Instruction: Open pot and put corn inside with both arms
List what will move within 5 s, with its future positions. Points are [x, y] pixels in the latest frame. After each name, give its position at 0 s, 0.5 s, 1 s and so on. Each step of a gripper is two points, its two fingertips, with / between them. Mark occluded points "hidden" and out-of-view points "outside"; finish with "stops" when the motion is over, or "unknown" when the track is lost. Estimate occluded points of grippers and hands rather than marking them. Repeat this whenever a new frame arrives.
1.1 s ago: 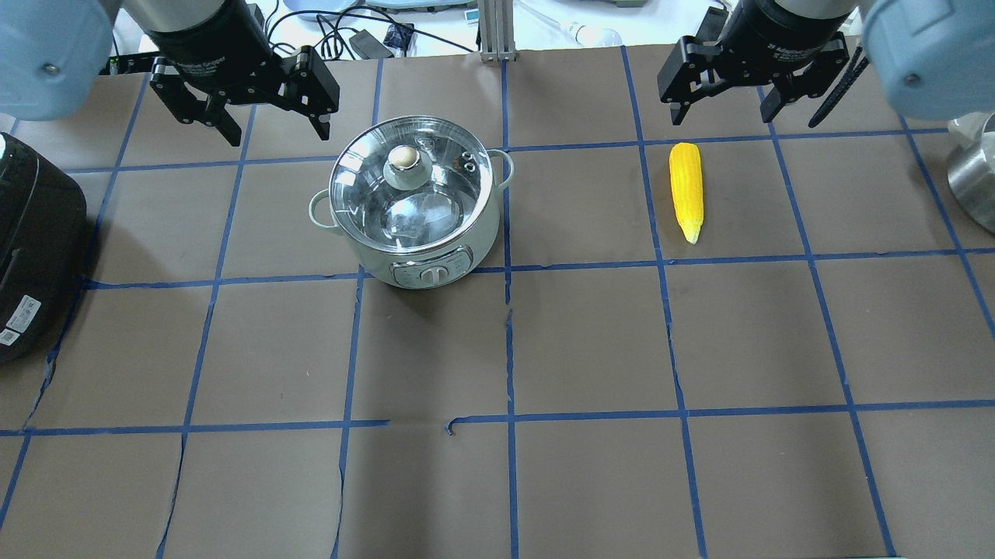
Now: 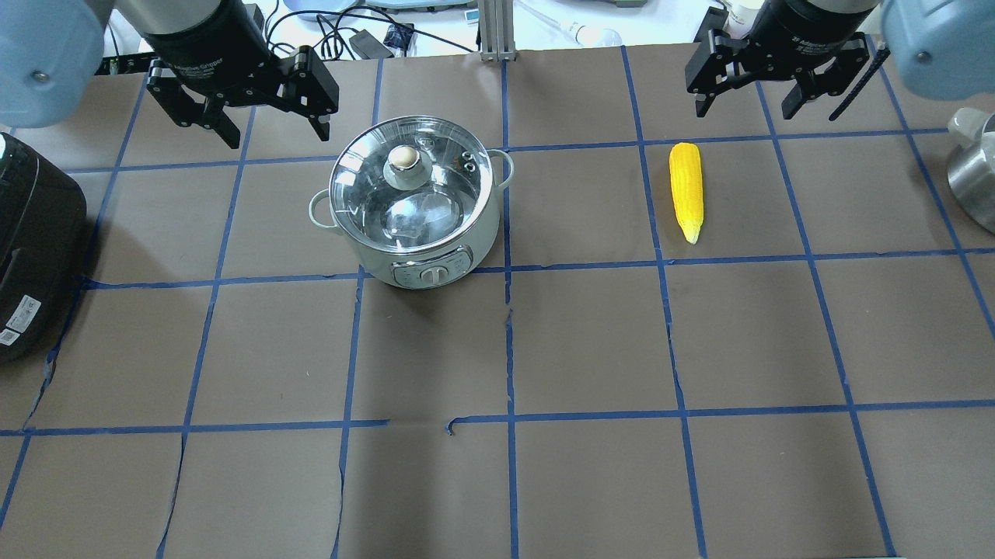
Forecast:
glass pot lid: [410, 183] [410, 183] [410, 183] [410, 183] [410, 183] [410, 183] [410, 183] [410, 183] [410, 176] [350, 147] [253, 150]
yellow corn cob: [686, 191] [686, 191] [686, 191] [686, 191] [686, 191] [686, 191] [686, 191] [686, 191] [688, 193] [683, 180] [635, 156]
robot's left gripper: [242, 142]/[324, 135] [244, 142]/[326, 133] [245, 141]/[326, 131] [251, 144]/[330, 134] [296, 150]/[365, 143] [344, 154]/[406, 148] [365, 158]/[426, 150] [375, 160]/[433, 153] [389, 152]/[421, 147] [340, 116]/[373, 109] [225, 121]/[258, 114]
robot's right gripper: [704, 110]/[782, 112] [701, 103]/[775, 104] [692, 104]/[761, 104] [671, 134]/[729, 133] [662, 163]/[715, 162] [666, 177]/[718, 178] [664, 179]/[714, 180] [660, 179]/[707, 181] [671, 182]/[700, 183] [676, 167]/[694, 167] [629, 138]/[648, 139]

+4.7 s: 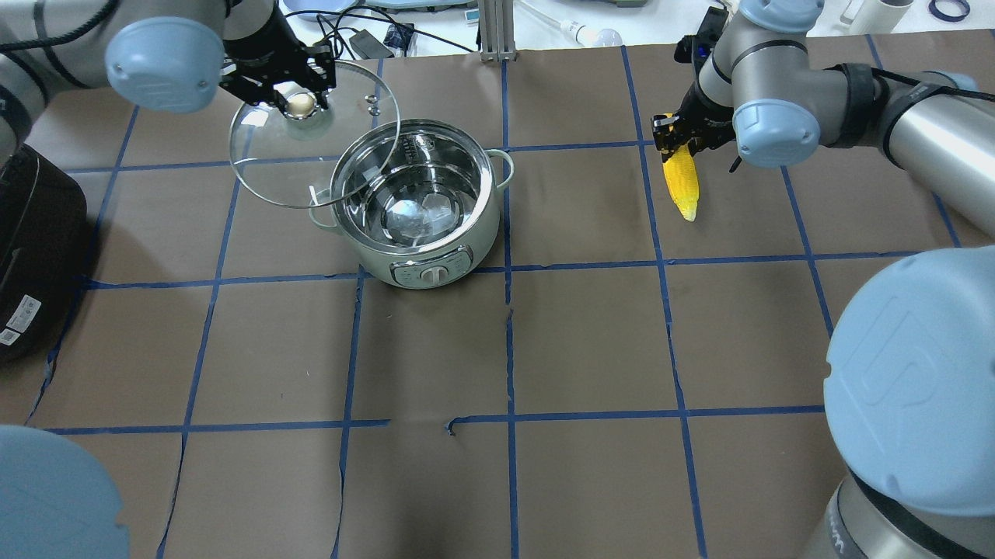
glass pot lid: [314, 134] [221, 163] [213, 199] [215, 237] [220, 262] stops
yellow corn cob: [679, 172] [600, 145] [509, 130] [432, 138] [413, 173] [417, 195] stops
robot's left gripper: [289, 111]/[321, 104] [193, 137]/[226, 132] [182, 177]/[213, 176] [197, 224]/[225, 225] [199, 245]/[226, 247] [195, 248]/[227, 251] [171, 237]/[224, 241] [132, 201]/[192, 204] [73, 179]/[144, 177] [68, 179]/[149, 168] [148, 168]/[230, 152]
robot's right gripper: [664, 156]/[682, 156] [590, 123]/[609, 125] [487, 92]/[508, 94] [405, 126]/[426, 127] [401, 149]/[422, 149] [391, 151]/[439, 151] [424, 107]/[487, 108] [544, 90]/[616, 89] [625, 129]/[708, 120] [665, 117]/[747, 104] [673, 116]/[755, 102]

